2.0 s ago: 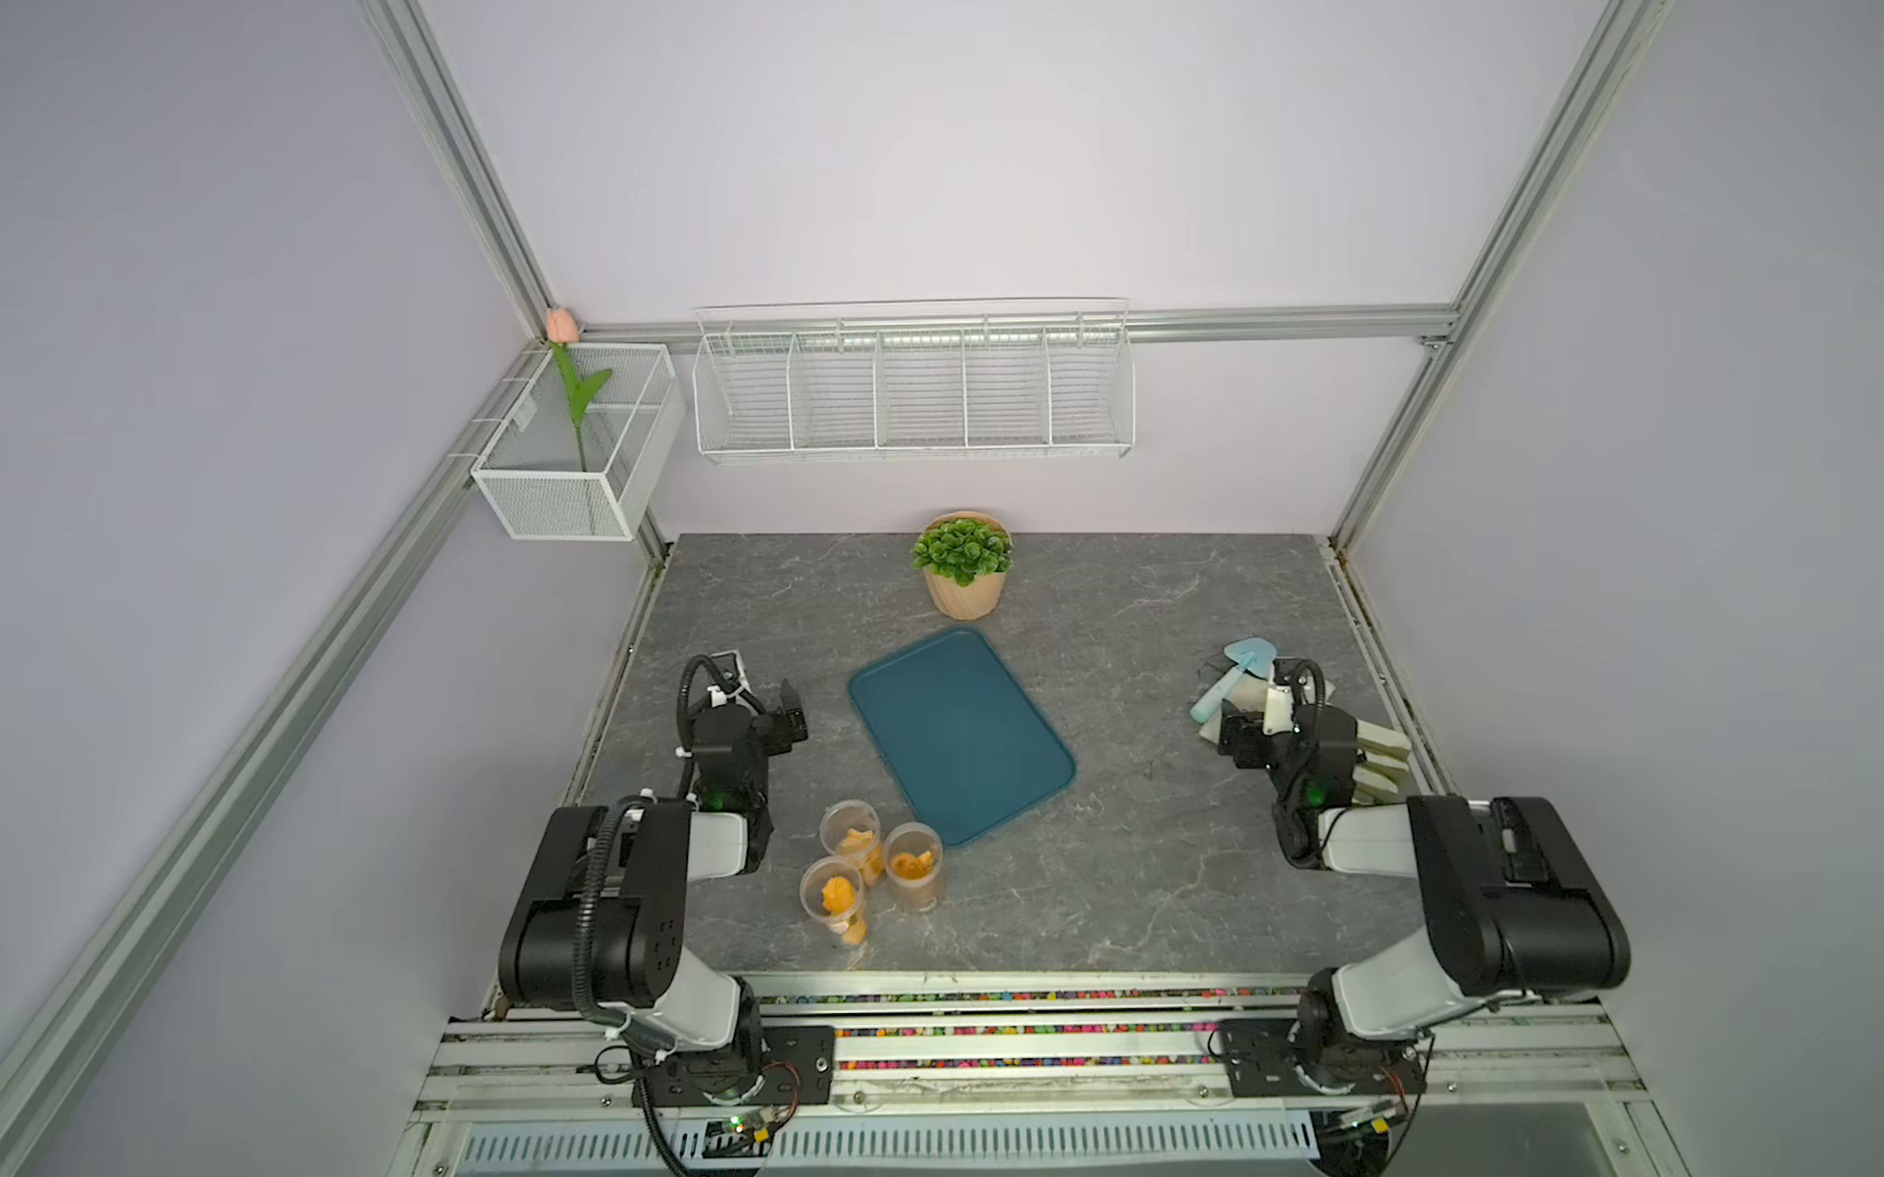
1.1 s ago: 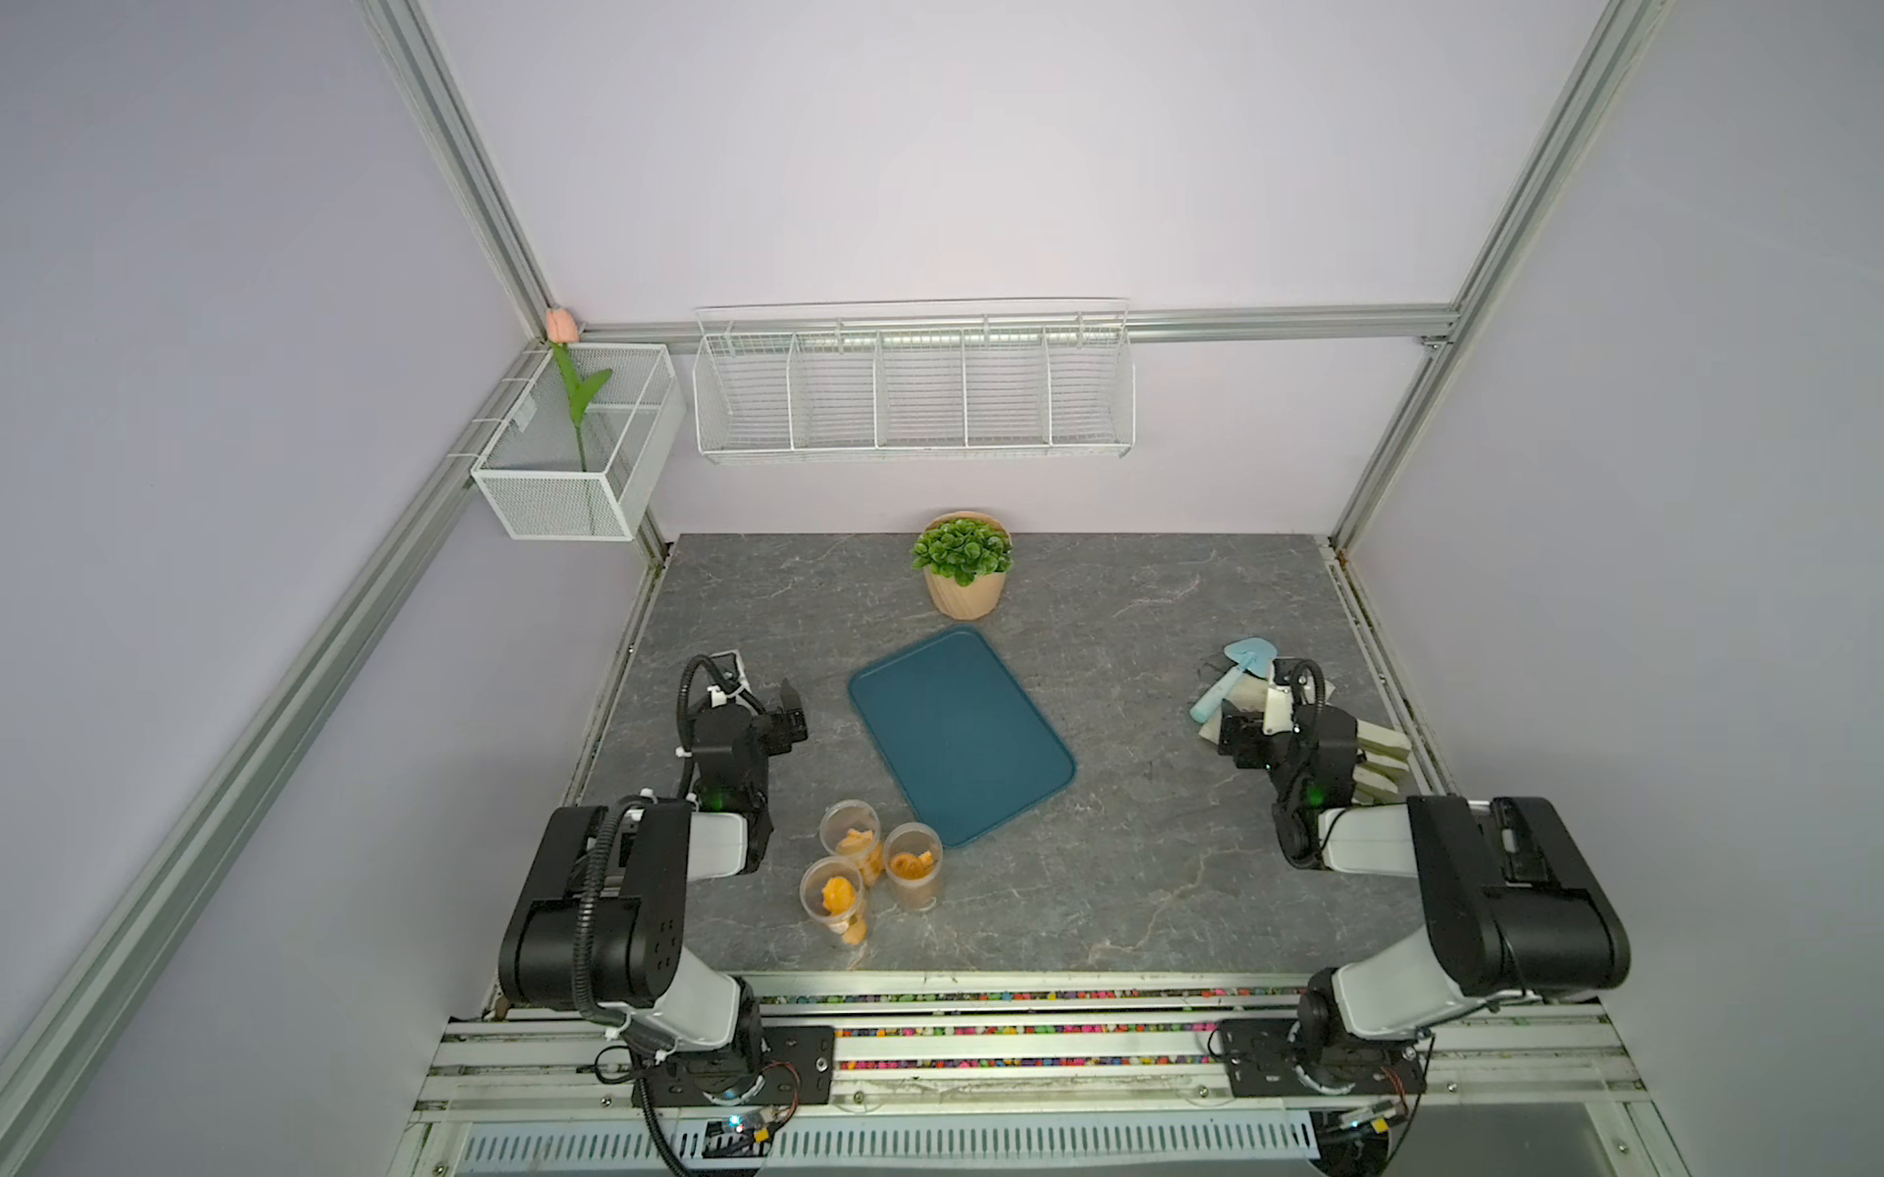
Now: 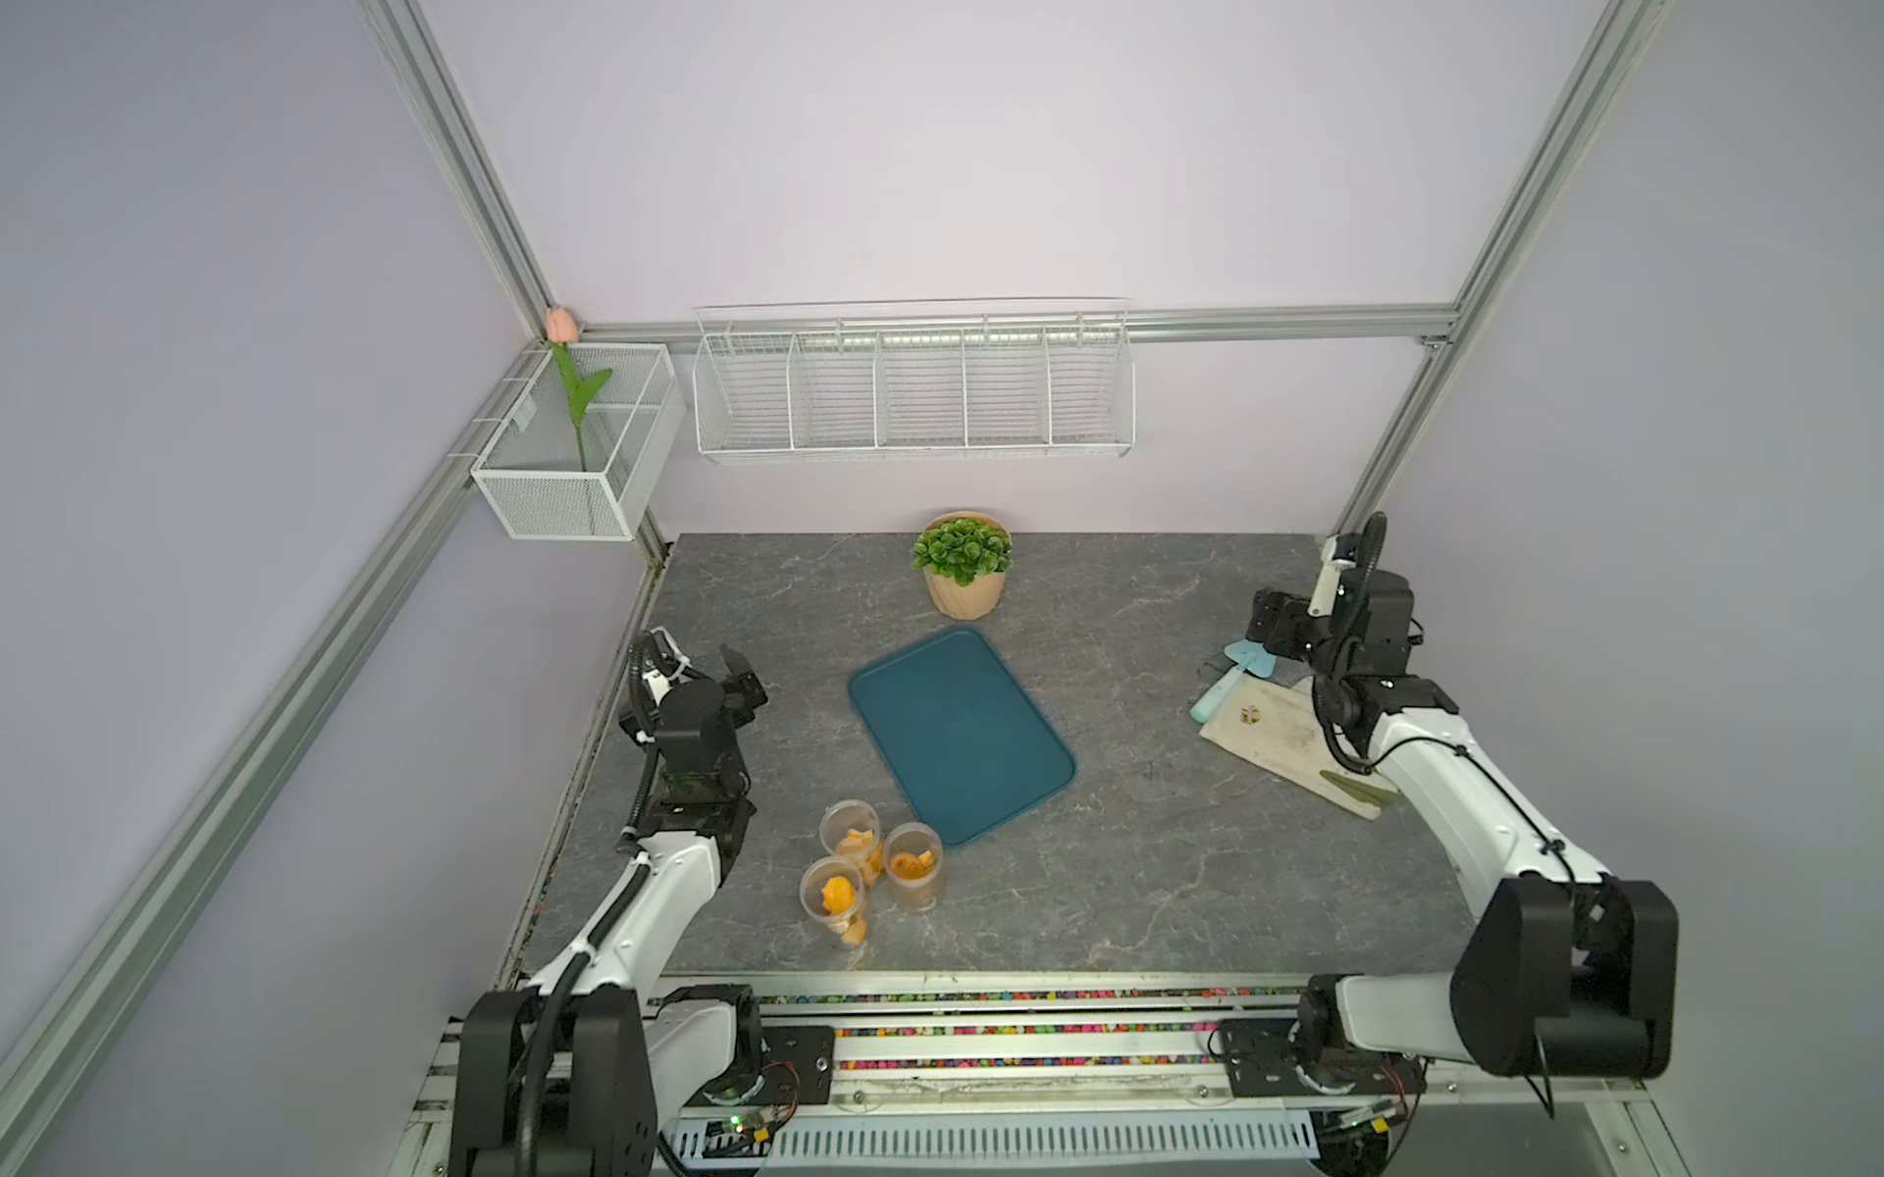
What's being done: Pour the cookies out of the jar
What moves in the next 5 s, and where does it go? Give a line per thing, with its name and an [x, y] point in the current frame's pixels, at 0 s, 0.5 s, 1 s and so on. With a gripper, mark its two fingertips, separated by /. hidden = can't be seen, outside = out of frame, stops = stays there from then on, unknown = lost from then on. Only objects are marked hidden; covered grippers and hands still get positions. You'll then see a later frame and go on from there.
robot's left gripper: [642, 688]/[722, 650] [661, 719]/[734, 668] [735, 744]/[804, 693] [748, 782]/[818, 731] [765, 801]/[821, 746] [779, 811]/[825, 751] [779, 816]/[822, 755] [774, 834]/[820, 772] [758, 859]/[806, 796] [744, 872]/[794, 806] [743, 873]/[794, 807]
robot's right gripper: [1257, 596]/[1322, 613] [1209, 645]/[1269, 666] [1187, 692]/[1247, 710] [1165, 736]/[1228, 746] [1133, 766]/[1195, 764] [1087, 793]/[1149, 779] [1003, 838]/[1059, 802] [920, 896]/[963, 836] [902, 893]/[945, 832] [894, 876]/[941, 819] [904, 863]/[956, 807]

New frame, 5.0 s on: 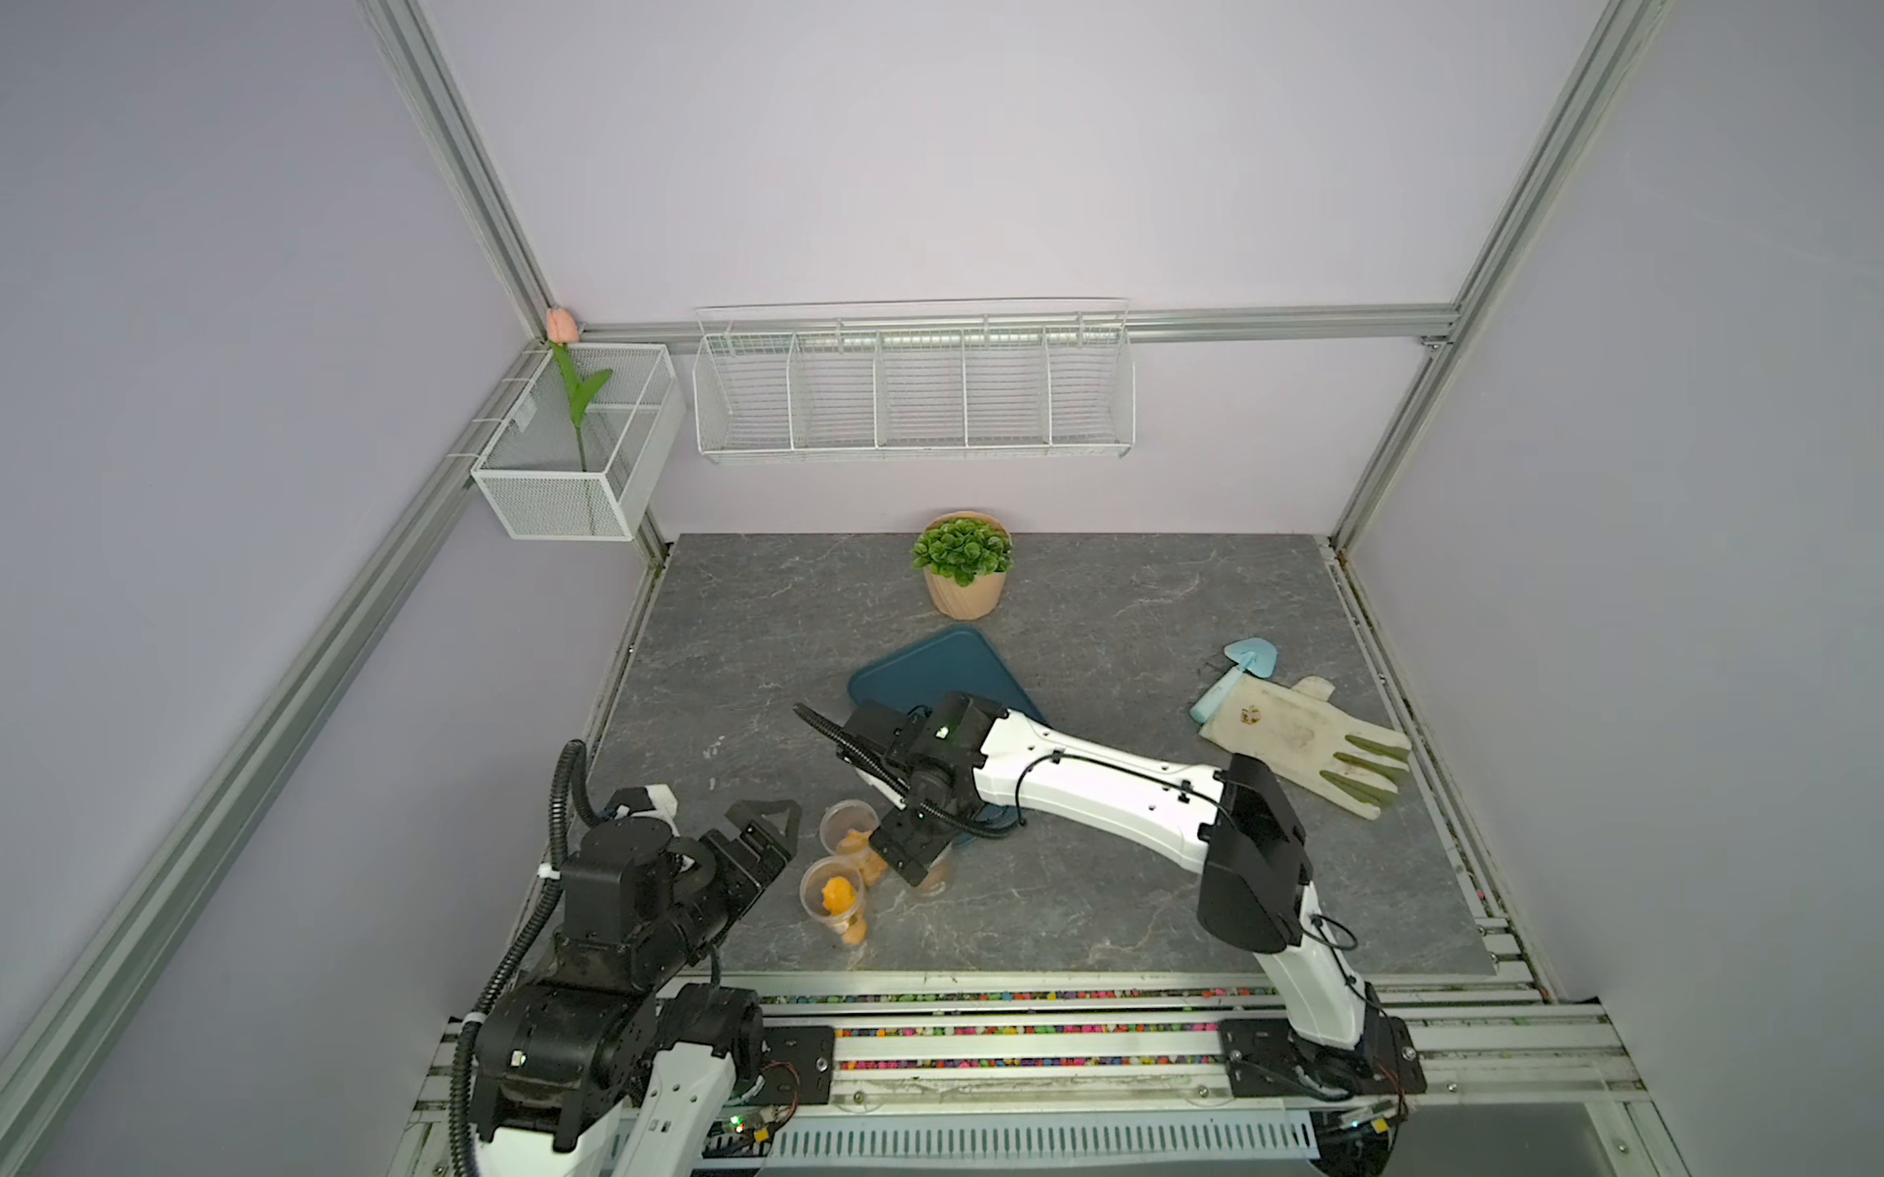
clear plastic jar with orange cookies: [924, 859] [924, 859] [924, 859] [924, 859] [924, 859] [930, 844] [954, 806] [1004, 770] [1075, 731] [1123, 689] [1078, 653]
robot's left gripper: [743, 872]/[794, 807] [743, 874]/[794, 808] [743, 874]/[794, 808] [743, 875]/[794, 809] [743, 880]/[793, 813] [744, 874]/[793, 808] [753, 856]/[802, 791] [762, 844]/[810, 780] [786, 823]/[829, 760] [838, 751]/[857, 688] [904, 691]/[899, 627]
robot's right gripper: [904, 863]/[955, 807] [904, 863]/[958, 807] [902, 872]/[953, 823] [906, 869]/[948, 830] [909, 867]/[948, 830] [917, 859]/[957, 822] [947, 797]/[991, 767] [993, 768]/[1040, 746] [1081, 720]/[1128, 718] [1140, 682]/[1171, 699] [1102, 639]/[1109, 661]

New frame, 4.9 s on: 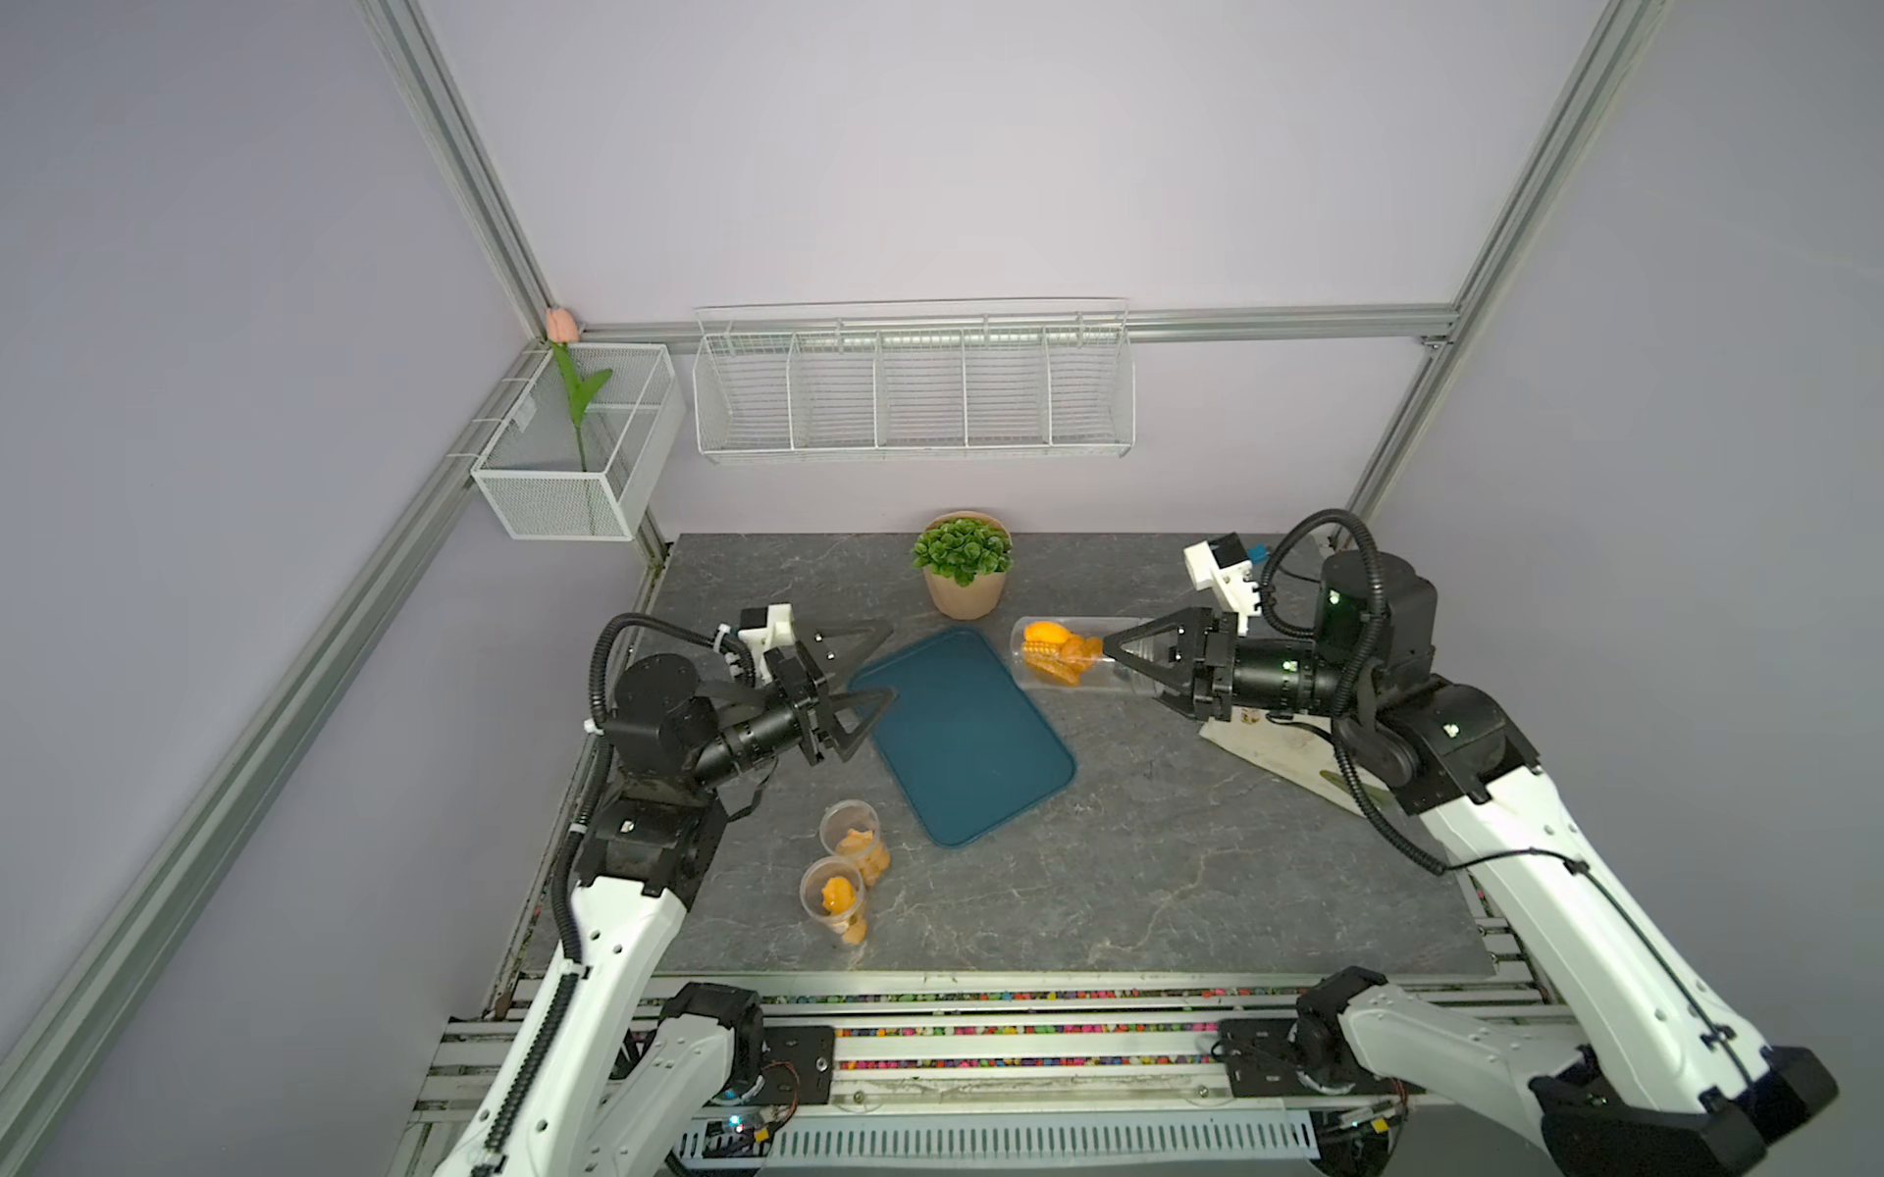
clear plastic jar with orange cookies: [1083, 656] [1057, 641] [1040, 646] [1033, 653] [1036, 665] [1036, 667] [1036, 668] [1034, 668] [1033, 670] [1025, 684] [1015, 697]
robot's left gripper: [892, 691]/[887, 628] [966, 665]/[959, 602] [1011, 667]/[1005, 603] [1031, 683]/[1028, 620] [1031, 686]/[1030, 630] [1030, 689]/[1030, 638] [1029, 689]/[1029, 644] [1027, 687]/[1027, 645] [1028, 687]/[1028, 648] [1018, 699]/[1022, 666] [1004, 722]/[1012, 686]
robot's right gripper: [1103, 645]/[1113, 667] [1081, 629]/[1084, 652] [1054, 631]/[1054, 656] [1050, 636]/[1049, 660] [1052, 647]/[1051, 671] [1051, 651]/[1052, 676] [1049, 652]/[1051, 676] [1047, 651]/[1049, 675] [1039, 647]/[1047, 681] [1059, 650]/[1070, 687] [1124, 612]/[1140, 650]

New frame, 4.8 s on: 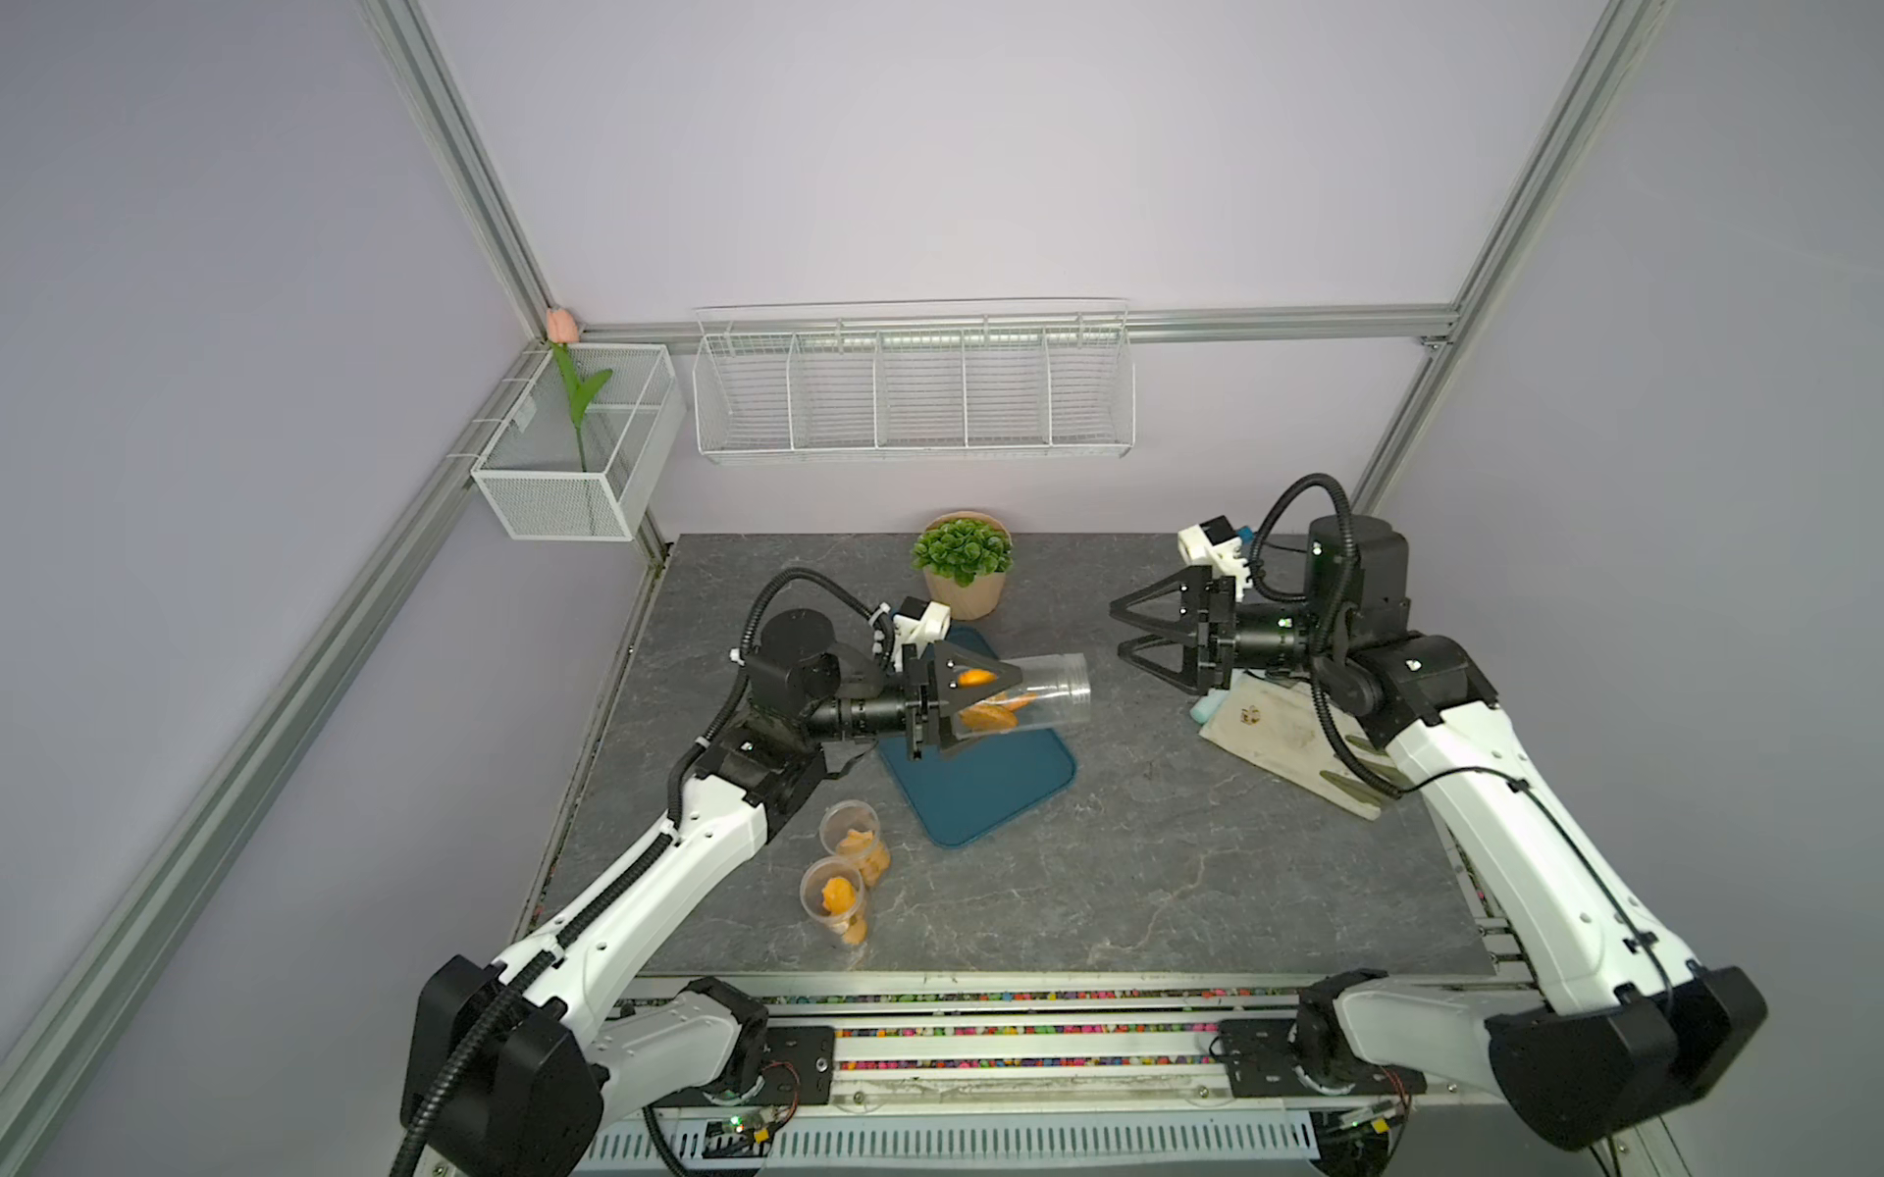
robot's right gripper: [1109, 610]/[1118, 651] [1125, 649]/[1141, 690] [1100, 668]/[1103, 704] [1076, 644]/[1075, 683] [1069, 652]/[1068, 688] [1068, 657]/[1066, 688] [1070, 660]/[1067, 684] [1074, 678]/[1071, 679] [1070, 736]/[1072, 678] [1067, 762]/[1076, 666] [1124, 749]/[1153, 657]

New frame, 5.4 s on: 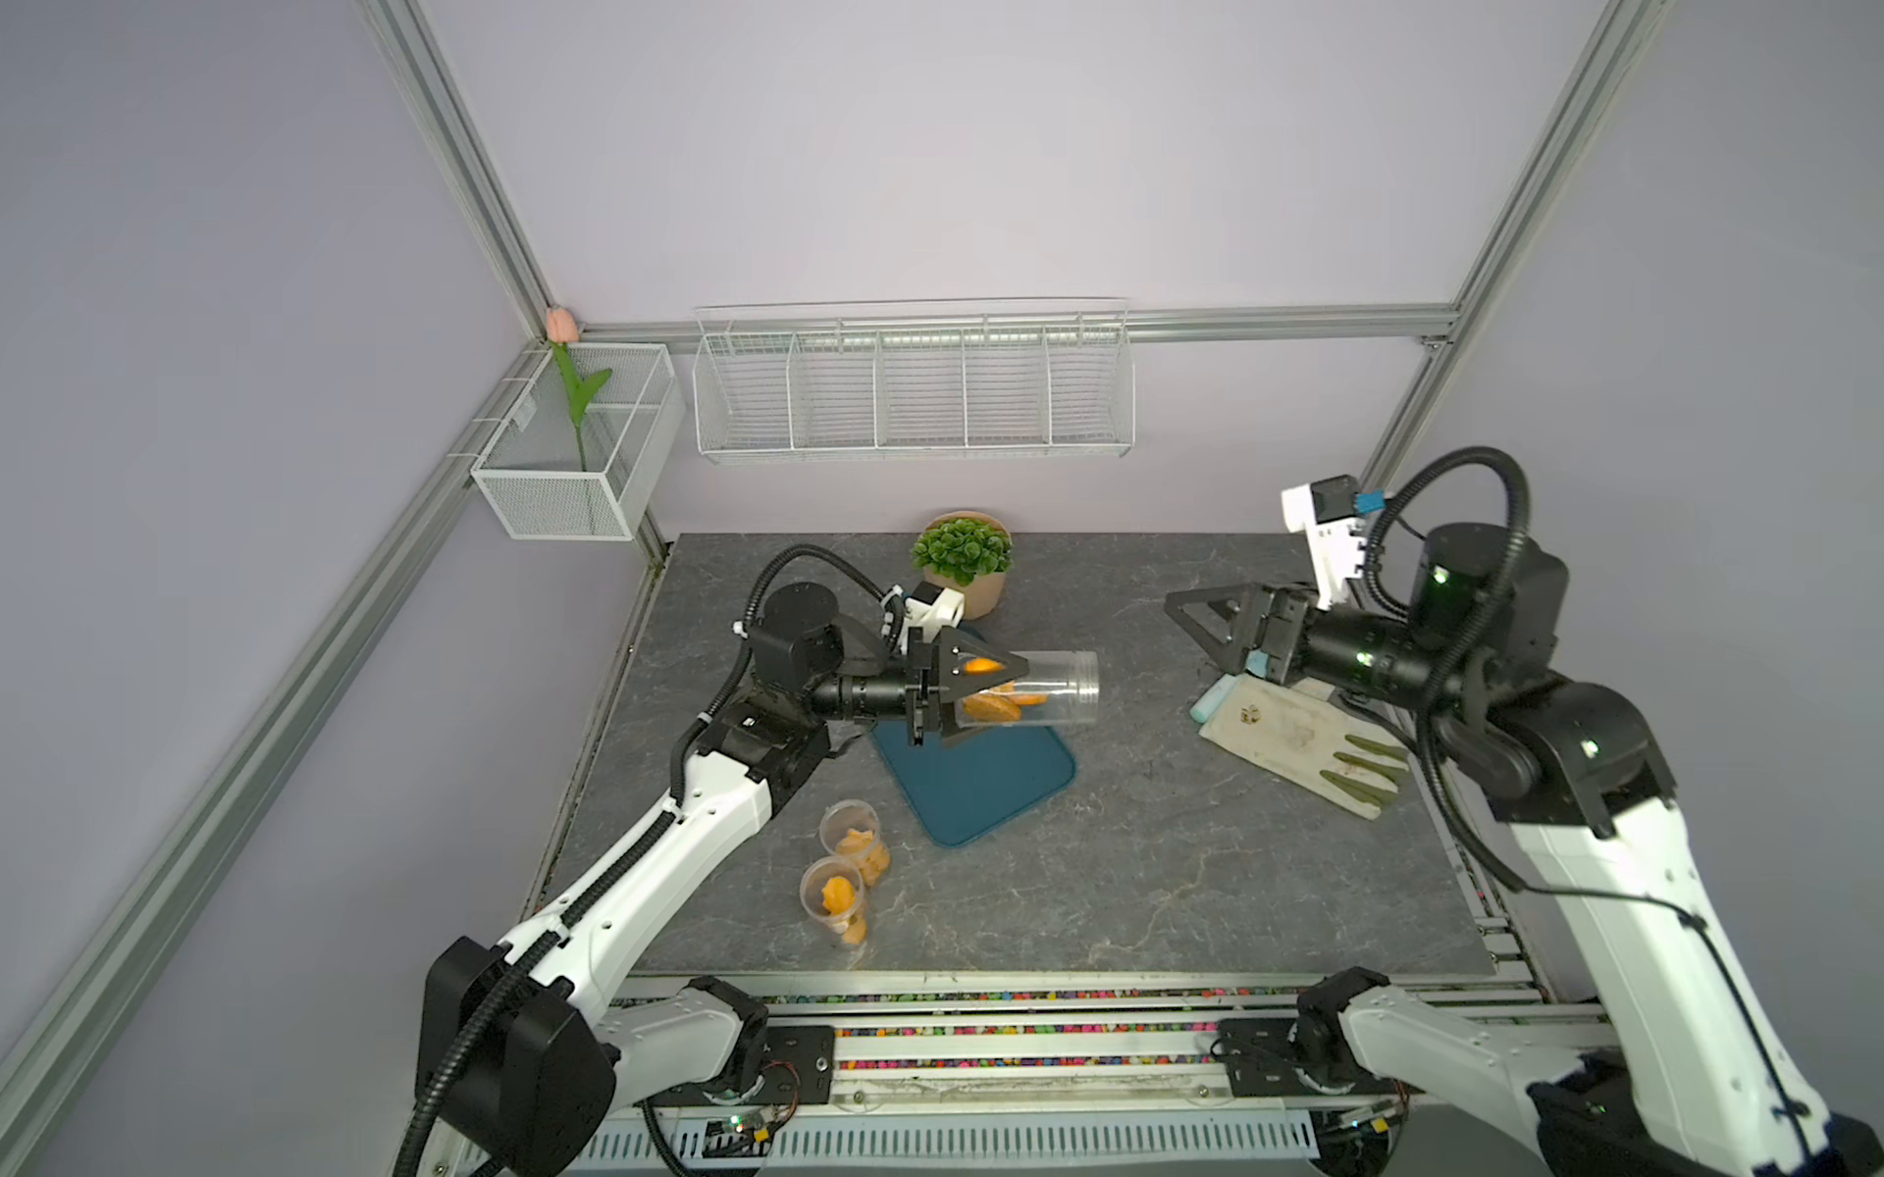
robot's right gripper: [1163, 601]/[1206, 600] [1110, 622]/[1119, 662] [1081, 653]/[1085, 690] [1073, 663]/[1076, 701] [1070, 673]/[1072, 706] [1075, 678]/[1075, 704] [1080, 677]/[1076, 696] [1074, 690]/[1069, 710] [1076, 697]/[1071, 708] [1085, 743]/[1083, 688] [1111, 747]/[1129, 666]

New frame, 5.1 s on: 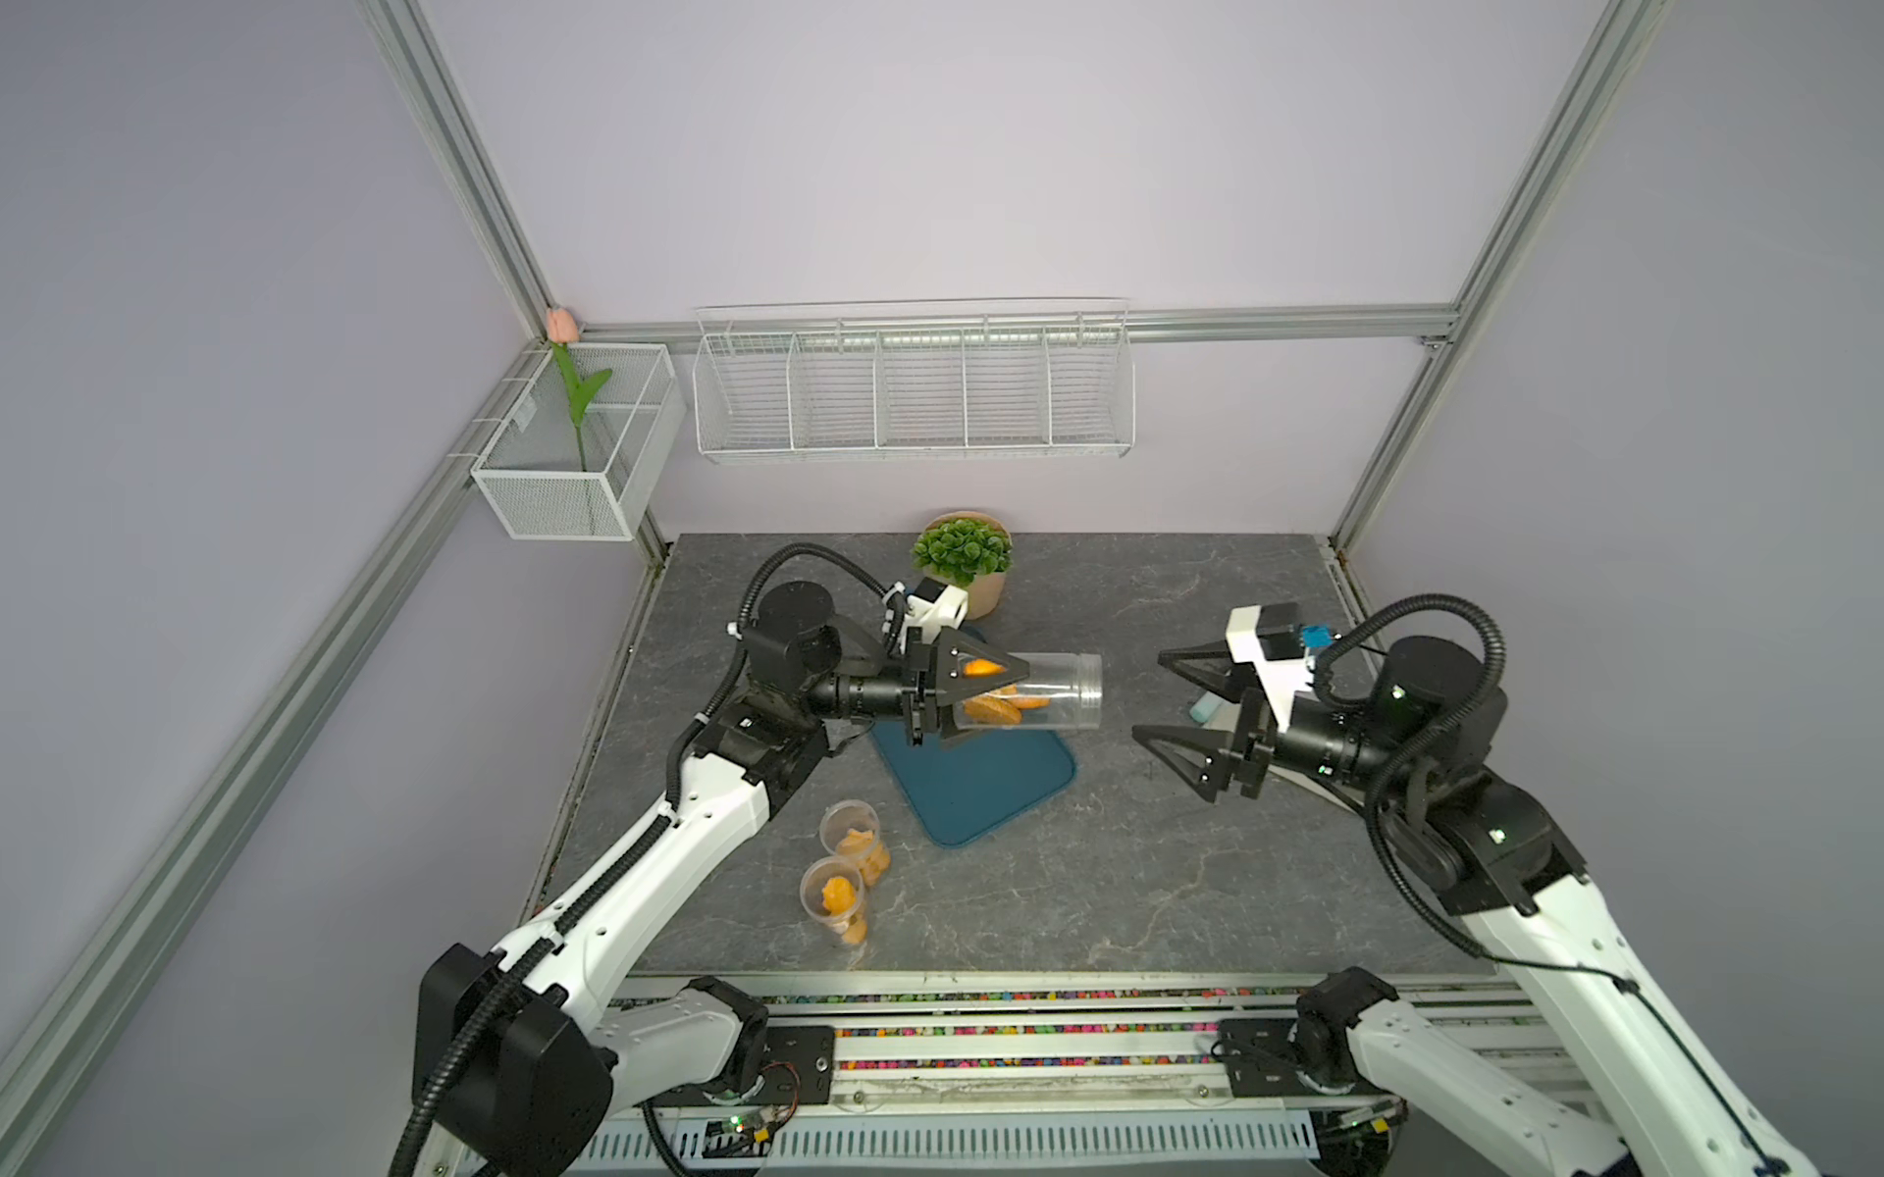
robot's right gripper: [1131, 726]/[1158, 658] [1099, 651]/[1106, 684] [1076, 672]/[1072, 706] [1077, 682]/[1073, 709] [1084, 700]/[1082, 708] [1071, 687]/[1070, 680] [1073, 659]/[1068, 659] [1072, 679]/[1067, 685] [1076, 689]/[1071, 695] [1089, 714]/[1088, 684] [1089, 731]/[1092, 670]

